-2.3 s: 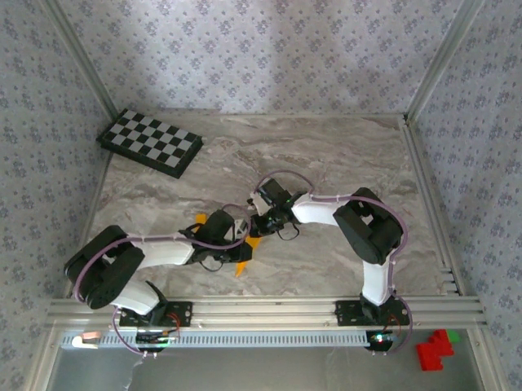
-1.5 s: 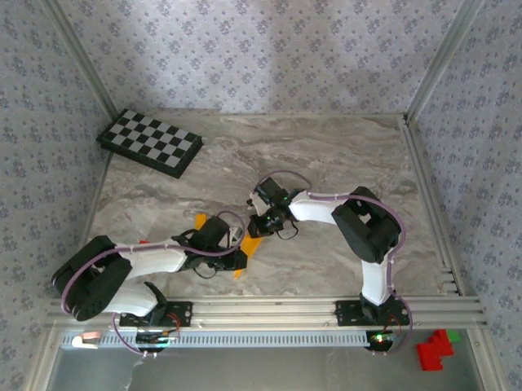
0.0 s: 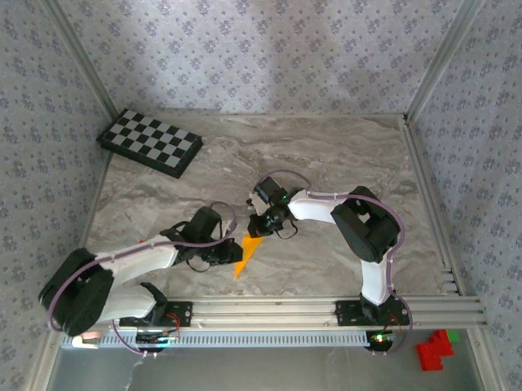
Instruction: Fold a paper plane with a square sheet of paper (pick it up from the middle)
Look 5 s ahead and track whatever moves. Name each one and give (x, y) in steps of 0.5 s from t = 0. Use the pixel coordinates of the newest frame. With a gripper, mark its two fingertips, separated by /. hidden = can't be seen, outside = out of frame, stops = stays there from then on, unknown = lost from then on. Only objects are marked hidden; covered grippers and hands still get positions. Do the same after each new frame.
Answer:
robot's left gripper: (241, 258)/(243, 258) (244, 259)/(245, 259) (245, 259)/(246, 259) (245, 259)/(246, 259) (245, 259)/(246, 259) (245, 261)/(246, 261) (245, 261)/(246, 261) (245, 260)/(247, 260) (232, 237)/(242, 235) (227, 243)/(234, 241) (218, 241)/(226, 239)
robot's right gripper: (253, 236)/(253, 236) (252, 236)/(253, 235) (253, 227)/(255, 227) (252, 244)/(254, 244) (250, 247)/(251, 247) (257, 240)/(258, 240) (265, 232)/(266, 233) (278, 218)/(280, 218) (268, 220)/(276, 220) (252, 239)/(266, 238) (241, 237)/(264, 236)

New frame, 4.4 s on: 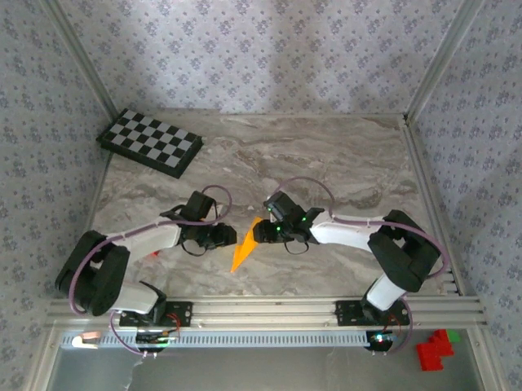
orange paper plane: (250, 240) (250, 241) (253, 243) (257, 244) (258, 242) (253, 235) (247, 228) (239, 223) (240, 225) (243, 222) (244, 219)
robot's left gripper: (228, 243)/(235, 241) (219, 240)/(226, 238) (217, 240)/(225, 238) (220, 240)/(228, 238) (243, 234)/(251, 233) (258, 232)/(263, 232) (255, 220)/(255, 220) (236, 213)/(238, 213) (237, 220)/(242, 220) (238, 216)/(247, 218) (236, 212)/(251, 214)
robot's right gripper: (256, 236)/(267, 235) (240, 238)/(264, 237) (254, 236)/(272, 237) (267, 241)/(279, 243) (268, 240)/(278, 243) (269, 239)/(278, 242) (274, 226)/(287, 233) (287, 217)/(299, 223) (290, 223)/(302, 229) stops

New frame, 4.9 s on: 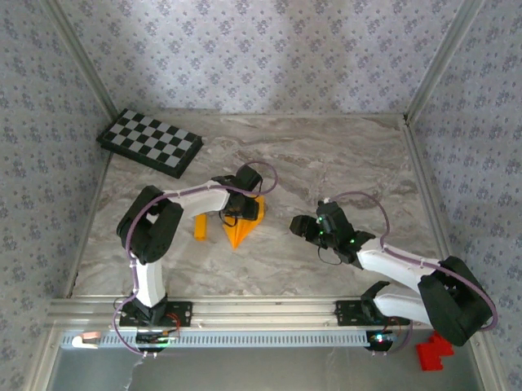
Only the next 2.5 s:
robot's left gripper: (236, 212)/(251, 214) (235, 208)/(251, 210) (209, 192)/(229, 192) (131, 191)/(159, 179) (142, 197)/(169, 189) (138, 194)/(166, 187)
robot's right gripper: (293, 224)/(305, 230) (291, 221)/(305, 226) (301, 205)/(325, 208) (359, 198)/(389, 205) (360, 190)/(388, 196) (351, 187)/(379, 190)

